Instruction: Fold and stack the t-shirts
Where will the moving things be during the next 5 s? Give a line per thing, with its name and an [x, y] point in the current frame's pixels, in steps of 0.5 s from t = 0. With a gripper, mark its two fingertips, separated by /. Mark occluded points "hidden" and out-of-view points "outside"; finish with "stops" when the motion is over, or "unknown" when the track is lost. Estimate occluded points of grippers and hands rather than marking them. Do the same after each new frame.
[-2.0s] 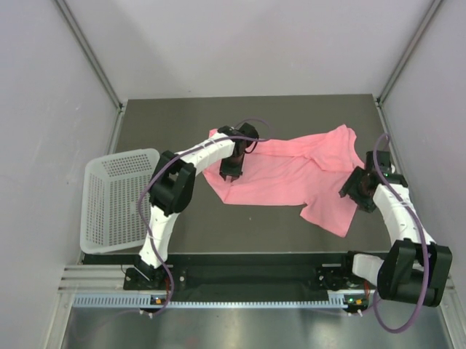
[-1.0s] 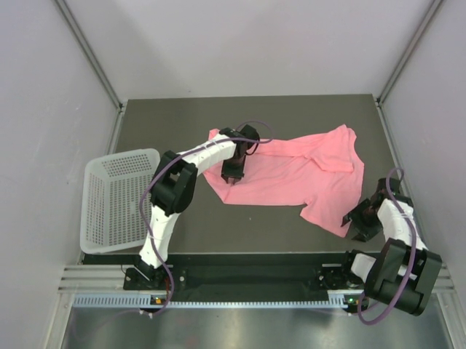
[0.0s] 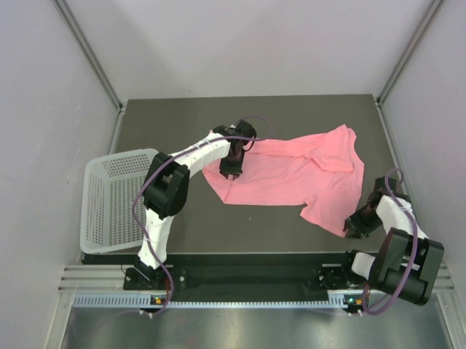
robot's left gripper: [228, 178]/[233, 179] [229, 178]/[234, 179] [228, 180]/[235, 181] [227, 181]/[233, 182] [226, 183]/[226, 183] [207, 181]/[207, 181] [200, 182]/[200, 182] [197, 179]/[197, 179] [195, 194]/[195, 194] [191, 179]/[203, 179] [203, 159]/[213, 158]
robot's right gripper: [345, 231]/[350, 236] [341, 229]/[343, 231] [342, 229]/[342, 229] [342, 228]/[342, 229] [343, 230]/[343, 230] [346, 225]/[346, 226] [358, 195]/[358, 195] [357, 186]/[358, 187] [354, 208]/[354, 209] [356, 181]/[369, 191] [350, 164]/[354, 168]

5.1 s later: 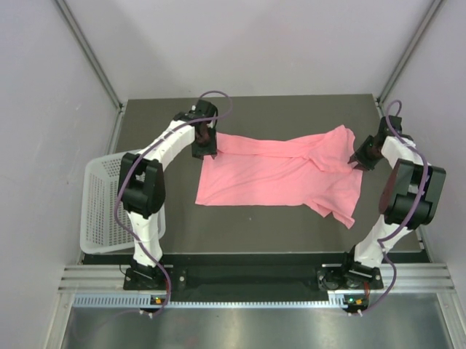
robot's right gripper: [349, 163]/[354, 167] [348, 168]/[353, 172] [347, 169]/[352, 173] [347, 167]/[351, 170] [347, 167]/[349, 169] [347, 165]/[352, 168] [346, 160]/[351, 163] [344, 160]/[349, 162] [344, 163]/[347, 164] [347, 163]/[347, 163] [349, 155]/[350, 156]

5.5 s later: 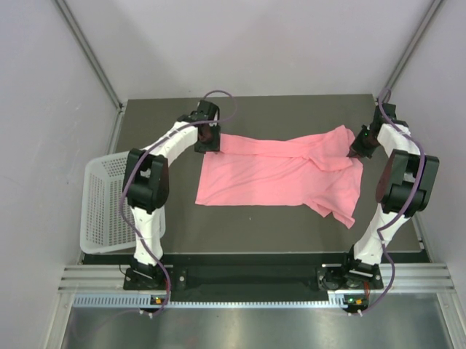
robot's left gripper: [206, 153]/[216, 153] [210, 152]/[219, 152] [214, 148]/[215, 148] [208, 142]/[208, 142] [201, 131]/[201, 131] [200, 114]/[200, 114] [203, 118]/[203, 118] [201, 139]/[201, 139] [201, 142]/[201, 142] [198, 142]/[207, 145] [192, 125]/[204, 127]
robot's right gripper: [348, 156]/[348, 156] [347, 156]/[348, 156] [347, 156]/[347, 156] [351, 144]/[351, 144] [351, 123]/[351, 124] [352, 119]/[352, 119] [353, 115]/[353, 115] [355, 133]/[355, 133] [357, 143]/[357, 143] [358, 144]/[360, 146] [347, 121]/[355, 127]

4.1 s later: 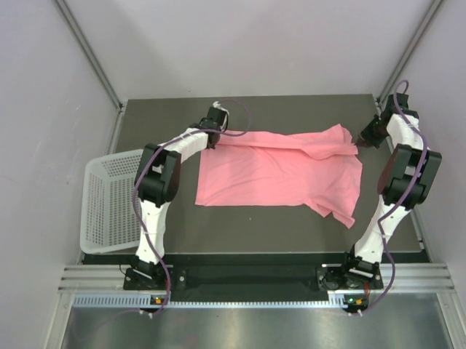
robot's left gripper: [202, 143]/[202, 143] [193, 136]/[205, 139] [194, 129]/[205, 131] [202, 132]/[211, 132] [207, 144]/[215, 142] [204, 143]/[211, 140] [205, 138]/[212, 136] [202, 136]/[210, 133] [194, 143]/[204, 139] [200, 151]/[210, 148] [204, 154]/[214, 151]
robot's right gripper: [357, 145]/[357, 145] [359, 138]/[364, 143] [342, 122]/[350, 127] [335, 123]/[342, 126] [335, 127]/[341, 130] [346, 129]/[350, 131] [342, 118]/[345, 122] [340, 115]/[343, 119] [350, 99]/[362, 106] [348, 133]/[361, 142] [343, 142]/[351, 147]

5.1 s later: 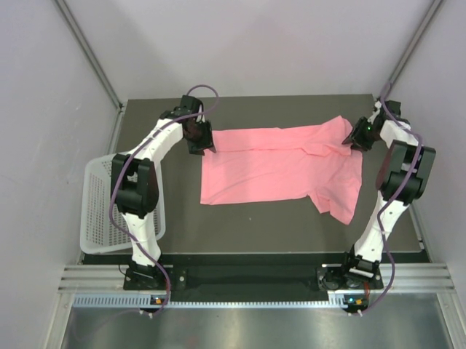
robot's left gripper: [205, 154]/[215, 151] [206, 152]/[216, 149] [206, 152]/[216, 150] [207, 152]/[217, 150] [207, 152]/[217, 150] [210, 146]/[220, 143] [217, 140]/[226, 136] [217, 142]/[224, 137] [217, 140]/[224, 134] [209, 140]/[218, 135] [210, 158]/[220, 155]
robot's right gripper: [343, 143]/[349, 148] [343, 149]/[343, 149] [341, 148]/[341, 148] [346, 150]/[346, 150] [343, 164]/[344, 165] [356, 129]/[366, 141] [349, 123]/[357, 130] [348, 125]/[350, 127] [352, 115]/[353, 116] [358, 110]/[368, 118] [307, 144]/[312, 145]

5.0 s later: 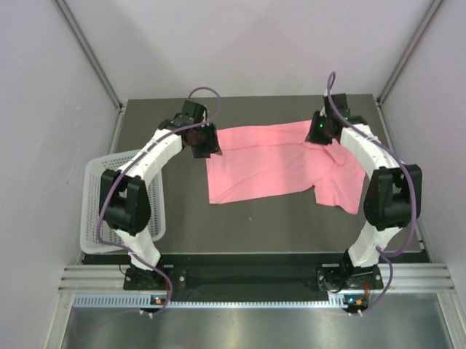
robot's left gripper: [210, 156]/[220, 153] [210, 162]/[220, 160] [212, 163]/[221, 160] [212, 163]/[222, 160] [213, 164]/[223, 161] [214, 164]/[223, 162] [214, 165]/[224, 163] [214, 167]/[224, 165] [216, 169]/[226, 166] [220, 163]/[229, 161] [222, 155]/[231, 152]
robot's right gripper: [308, 139]/[313, 141] [311, 155]/[317, 157] [321, 151]/[327, 153] [321, 142]/[330, 143] [322, 143]/[326, 144] [324, 141]/[324, 142] [315, 156]/[315, 157] [338, 140]/[348, 146] [343, 121]/[345, 122] [335, 124]/[335, 124] [344, 112]/[344, 112]

